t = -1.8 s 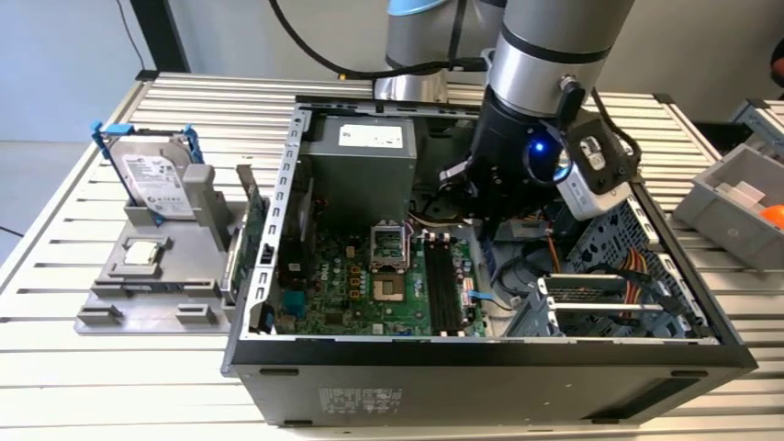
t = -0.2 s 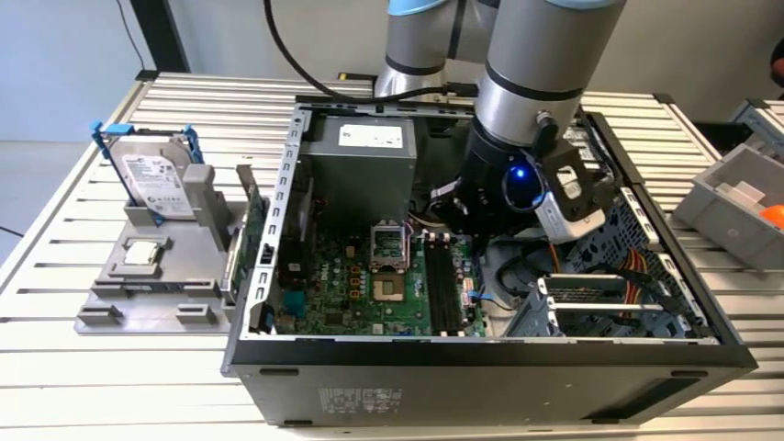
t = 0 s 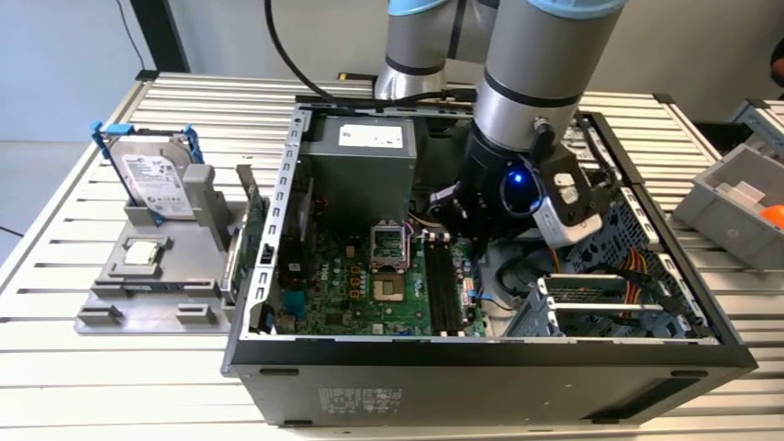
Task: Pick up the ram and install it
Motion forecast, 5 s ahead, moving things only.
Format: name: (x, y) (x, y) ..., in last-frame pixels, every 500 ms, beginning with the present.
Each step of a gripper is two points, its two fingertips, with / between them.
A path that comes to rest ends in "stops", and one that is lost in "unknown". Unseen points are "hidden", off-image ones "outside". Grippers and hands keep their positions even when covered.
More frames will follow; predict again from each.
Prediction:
RAM stick: (474, 271) (472, 274) (469, 277) (466, 279) (463, 281) (462, 282) stops
gripper: (474, 253)/(474, 253) (472, 258)/(472, 258) (470, 264)/(470, 264) (466, 268)/(466, 268) (464, 272)/(464, 272) (463, 273)/(463, 273) (461, 276)/(461, 276) stops

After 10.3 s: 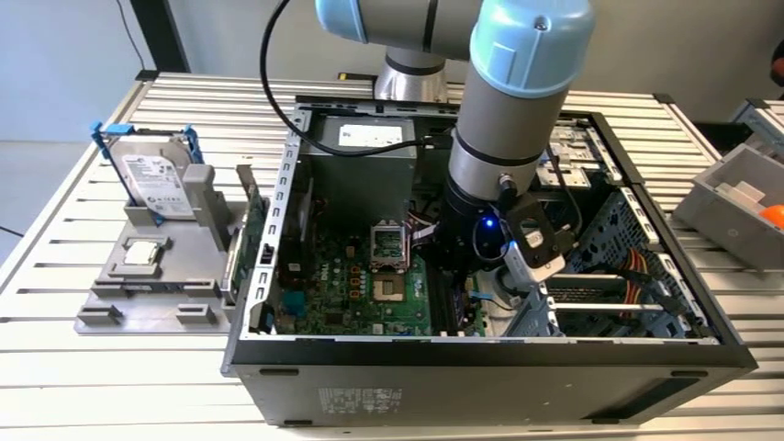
gripper: (456, 283)/(456, 283) (456, 283)/(456, 283) (456, 283)/(456, 283) (456, 284)/(456, 284) (456, 284)/(456, 284) (491, 279)/(423, 279) (491, 279)/(423, 279) (495, 271)/(425, 270) (498, 262)/(427, 261) (461, 267)/(461, 267) (461, 267)/(461, 267)

